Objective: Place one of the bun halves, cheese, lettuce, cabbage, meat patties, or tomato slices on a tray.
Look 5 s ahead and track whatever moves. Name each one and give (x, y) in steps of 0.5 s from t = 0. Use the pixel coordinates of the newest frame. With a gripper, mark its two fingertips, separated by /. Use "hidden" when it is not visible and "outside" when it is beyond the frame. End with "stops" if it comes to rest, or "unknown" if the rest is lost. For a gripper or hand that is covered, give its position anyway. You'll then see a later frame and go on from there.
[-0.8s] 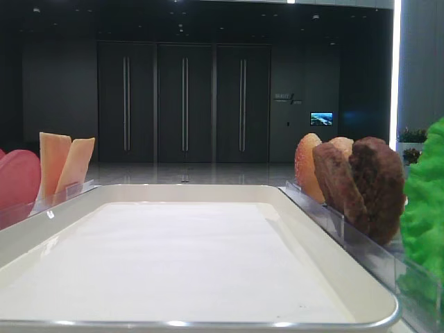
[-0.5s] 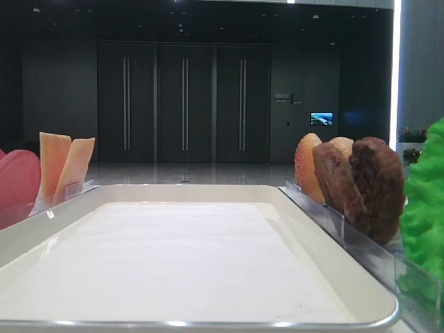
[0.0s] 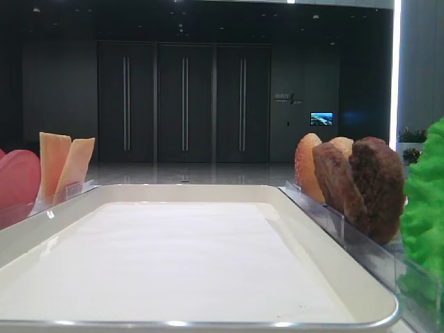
toasted bun half: hidden hidden hidden hidden hidden hidden hidden hidden hidden (176, 138) (194, 165)
robot's left gripper: outside outside outside outside outside outside outside outside outside (138, 96)/(150, 89) (200, 163)/(210, 155)

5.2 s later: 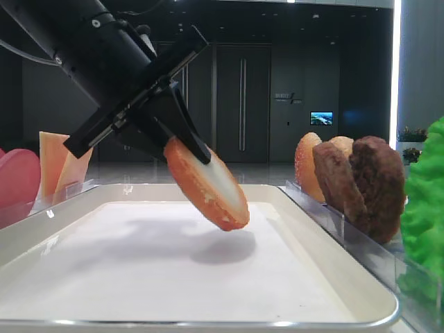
toasted bun half: (207, 184) (202, 197) (200, 207) (191, 213) (184, 227) (177, 240) stops
robot's left gripper: (202, 179)/(212, 171) (198, 186)/(208, 178) (195, 202)/(206, 195) (148, 207)/(178, 187) (29, 95)/(70, 86) outside outside stops

